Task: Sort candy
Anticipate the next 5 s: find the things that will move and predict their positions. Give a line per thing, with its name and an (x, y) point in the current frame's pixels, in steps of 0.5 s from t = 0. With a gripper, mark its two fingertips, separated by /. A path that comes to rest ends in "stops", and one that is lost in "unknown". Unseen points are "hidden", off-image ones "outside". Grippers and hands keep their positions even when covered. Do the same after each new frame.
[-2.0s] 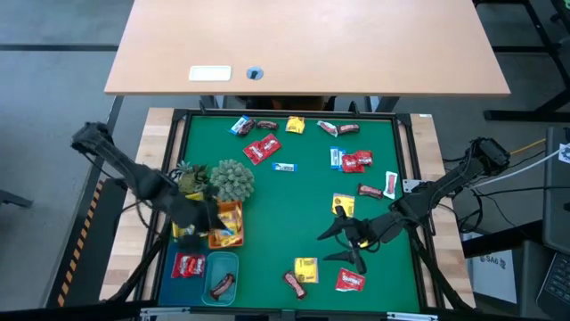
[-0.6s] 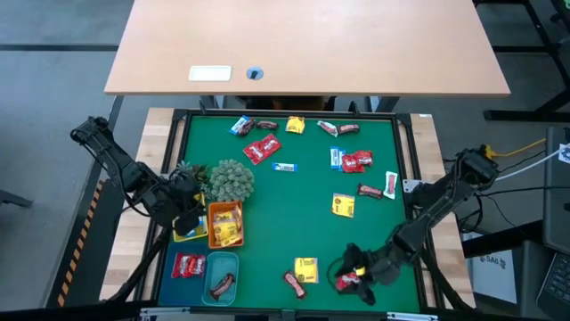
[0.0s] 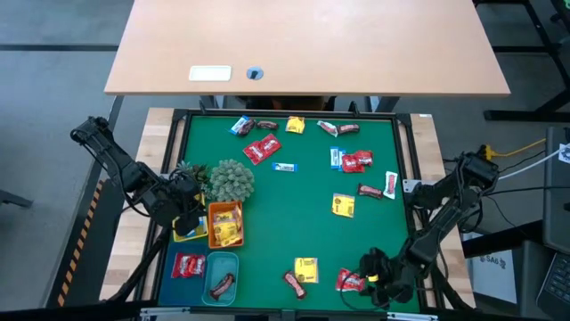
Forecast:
red Skittles packet: (350, 280) (350, 280) (350, 280) (350, 280) (350, 280) (349, 284) (345, 291) (327, 282) (310, 270) (300, 260) (296, 254)
robot's left gripper: (205, 209)/(207, 215) (206, 208)/(207, 213) (206, 208)/(207, 213) (206, 208)/(207, 213) (206, 208)/(207, 213) (209, 208)/(211, 214) (216, 215)/(218, 221) (242, 238)/(241, 245) (261, 245)/(261, 253) (274, 242)/(274, 252) (283, 246)/(283, 255)
robot's right gripper: (360, 293)/(360, 278) (363, 286)/(366, 272) (361, 284)/(364, 270) (359, 284)/(363, 270) (359, 282)/(362, 274) (361, 279)/(361, 279) (354, 283)/(354, 282) (333, 274)/(333, 274) (317, 262)/(317, 262) (310, 252)/(310, 252) (307, 247)/(307, 247)

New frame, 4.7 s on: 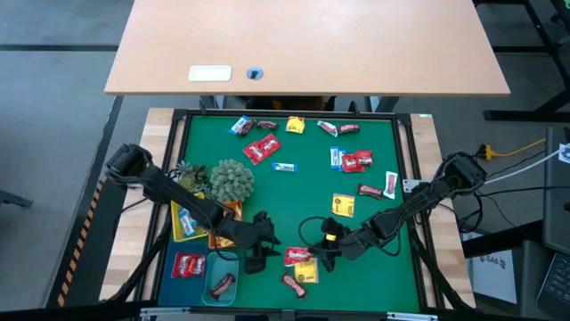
red Skittles packet: (298, 256) (295, 253) (292, 249) (291, 248) (271, 251) (224, 259) (193, 264) (190, 261) hidden hidden hidden
robot's left gripper: (281, 245)/(281, 255) (284, 246)/(283, 255) (286, 244)/(285, 252) (286, 248)/(285, 248) (282, 253)/(282, 253) (210, 267)/(210, 267) (175, 260)/(175, 260) (178, 246)/(179, 251) (199, 242)/(200, 249) (224, 247)/(223, 254) (253, 261)/(251, 270)
robot's right gripper: (308, 250)/(308, 250) (306, 245)/(306, 245) (304, 242)/(304, 242) (303, 241)/(303, 241) (302, 244)/(305, 239) (306, 248)/(309, 240) (306, 247)/(310, 239) (306, 248)/(310, 240) (307, 253)/(310, 245) (320, 279)/(321, 269) (321, 280)/(321, 269)

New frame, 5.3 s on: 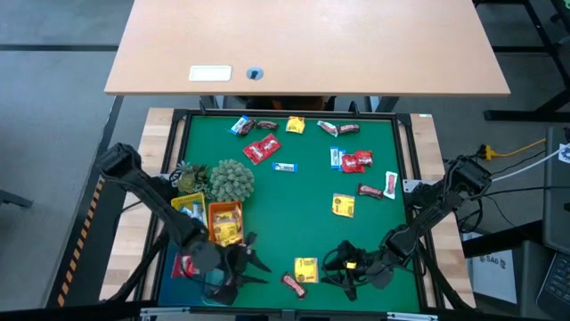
brown Snickers bar: (294, 284) (294, 284) (294, 284) (294, 285) (292, 285) (280, 284) (268, 282) (250, 280) (223, 276) (224, 274) hidden
robot's left gripper: (272, 274)/(268, 283) (288, 269)/(282, 283) (293, 277)/(286, 289) (299, 283)/(291, 294) (297, 280)/(290, 290) (295, 284)/(292, 290) (295, 284)/(291, 290) (242, 272)/(238, 278) (216, 260)/(215, 268) (231, 252)/(230, 264) (239, 247)/(240, 258)

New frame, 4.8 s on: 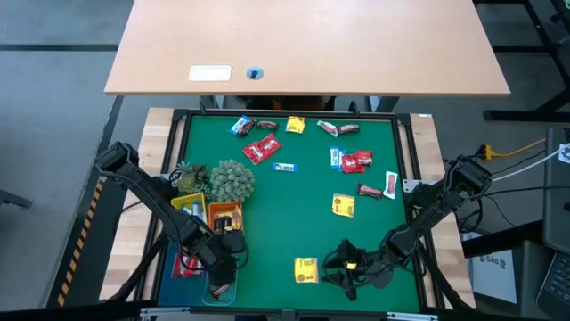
yellow candy packet: (305, 269) (305, 269) (305, 269) (305, 269) (305, 269) (298, 267) (285, 264) (252, 237) (229, 223) (225, 228) hidden
robot's left gripper: (239, 248)/(239, 260) (239, 247)/(239, 259) (238, 248)/(238, 260) (238, 248)/(238, 260) (239, 248)/(239, 260) (240, 248)/(239, 260) (249, 255)/(246, 267) (246, 270)/(241, 283) (246, 271)/(241, 283) (245, 269)/(240, 281) (251, 260)/(245, 273)
robot's right gripper: (320, 278)/(321, 267) (316, 276)/(317, 263) (309, 280)/(308, 261) (308, 282)/(306, 264) (310, 279)/(308, 264) (306, 273)/(306, 267) (285, 266)/(285, 263) (253, 229)/(254, 226) (230, 227)/(230, 224) (229, 233)/(230, 220) (247, 226)/(248, 208)

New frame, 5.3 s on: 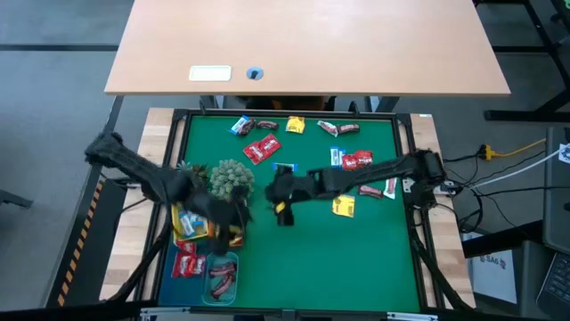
blue and white Hi-Chew candy: (284, 167) (284, 167) (284, 167) (284, 167) (284, 167) (283, 166) (278, 165) (266, 164) (259, 165) (255, 166) (251, 169)
robot's left gripper: (253, 221)/(248, 234) (233, 157)/(231, 169) (227, 150)/(227, 162) (241, 167)/(240, 178) (245, 173)/(244, 183) (245, 174)/(245, 184) (247, 172)/(247, 182) (251, 163)/(250, 174) (252, 160)/(252, 171) stops
robot's right gripper: (268, 205)/(268, 187) (286, 166)/(289, 151) (291, 165)/(294, 152) (289, 173)/(292, 160) (290, 172)/(292, 163) (290, 171)/(292, 166) (284, 168)/(285, 163) (271, 168)/(271, 163) (265, 170)/(265, 165) stops

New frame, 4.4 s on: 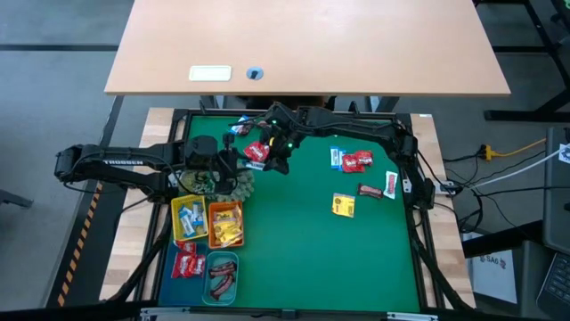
blue and white Hi-Chew candy: (256, 166) (252, 169) (248, 171) (219, 191) (190, 210) (195, 214) stops
robot's left gripper: (253, 161)/(252, 168) (253, 163)/(252, 167) (243, 170)/(243, 173) (195, 205)/(195, 207) (180, 190)/(183, 193) (186, 183)/(189, 186) (212, 174)/(214, 178) (213, 174)/(215, 178) (216, 168)/(218, 172) (222, 163)/(224, 166) (222, 160)/(225, 164)
robot's right gripper: (264, 170)/(264, 165) (263, 170)/(264, 164) (271, 170)/(273, 160) (275, 172)/(277, 161) (275, 172)/(277, 161) (295, 181)/(297, 170) (318, 200)/(318, 188) (336, 212)/(335, 199) (350, 208)/(353, 196) stops

